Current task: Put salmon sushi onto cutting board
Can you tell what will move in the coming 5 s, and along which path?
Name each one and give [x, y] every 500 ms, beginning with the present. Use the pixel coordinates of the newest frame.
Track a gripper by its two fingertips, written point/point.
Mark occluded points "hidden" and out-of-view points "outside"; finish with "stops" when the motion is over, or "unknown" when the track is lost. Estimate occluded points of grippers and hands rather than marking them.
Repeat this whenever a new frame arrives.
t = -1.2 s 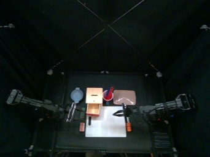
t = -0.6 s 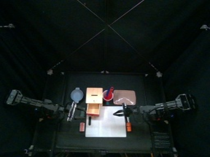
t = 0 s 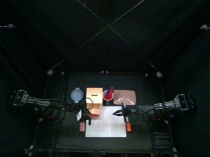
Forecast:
salmon sushi: [82, 127] [82, 127] [82, 127] [82, 127] [82, 127] [82, 127] [88, 126] [102, 124] [107, 123] [108, 124] [108, 124]
robot's left gripper: [91, 112]/[91, 119] [84, 121]/[87, 125] [81, 121]/[86, 124] [79, 124]/[85, 126] [79, 125]/[86, 127] [79, 126]/[85, 128] [88, 122]/[93, 125] [104, 120]/[110, 122] [106, 119]/[113, 121] [106, 116]/[112, 120] [104, 115]/[105, 123]
robot's right gripper: [114, 114]/[114, 114] [113, 114]/[113, 114] [113, 114]/[113, 114] [113, 114]/[113, 114] [113, 114]/[113, 114] [113, 114]/[113, 114] [113, 114]/[113, 114] [122, 113]/[122, 113] [124, 114]/[124, 114] [124, 115]/[124, 115] [122, 115]/[122, 115]

